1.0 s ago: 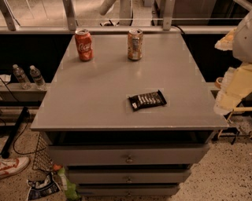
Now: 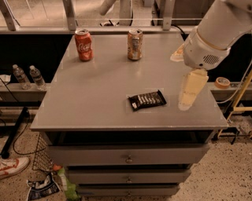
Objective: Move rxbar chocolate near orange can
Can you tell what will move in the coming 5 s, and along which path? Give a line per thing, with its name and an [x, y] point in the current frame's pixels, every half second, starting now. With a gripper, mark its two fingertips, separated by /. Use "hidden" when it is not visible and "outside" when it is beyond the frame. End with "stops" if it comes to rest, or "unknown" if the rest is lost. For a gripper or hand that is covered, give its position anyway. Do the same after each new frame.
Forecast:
black chocolate rxbar: [148, 100] [148, 100] [148, 100] [148, 100] [148, 100] [148, 100] [146, 102] [149, 99] [156, 93] [165, 81] [162, 77]
robot gripper: [183, 108]/[171, 58] [175, 110]/[162, 64] [172, 112]/[158, 68] [167, 113]/[152, 73] [163, 115]/[148, 77] [154, 110]/[145, 86] [148, 107]/[144, 92] [150, 105]/[145, 90] [157, 99]/[152, 83] [165, 86]/[161, 71] [162, 82]/[159, 67]

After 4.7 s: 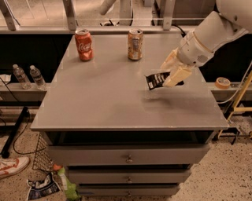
black chocolate rxbar: [165, 80] [161, 75] [158, 68] [156, 62] [154, 62] [153, 63] [152, 63] stops
robot gripper: [165, 85]/[161, 70] [161, 80]/[158, 66] [157, 72]/[157, 59] [155, 66]/[155, 54] [153, 66]/[153, 55] [152, 66]/[152, 55] [152, 67]/[152, 56] [151, 67]/[152, 55] [150, 66]/[151, 54] [149, 69]/[154, 46] [156, 68]/[162, 39]

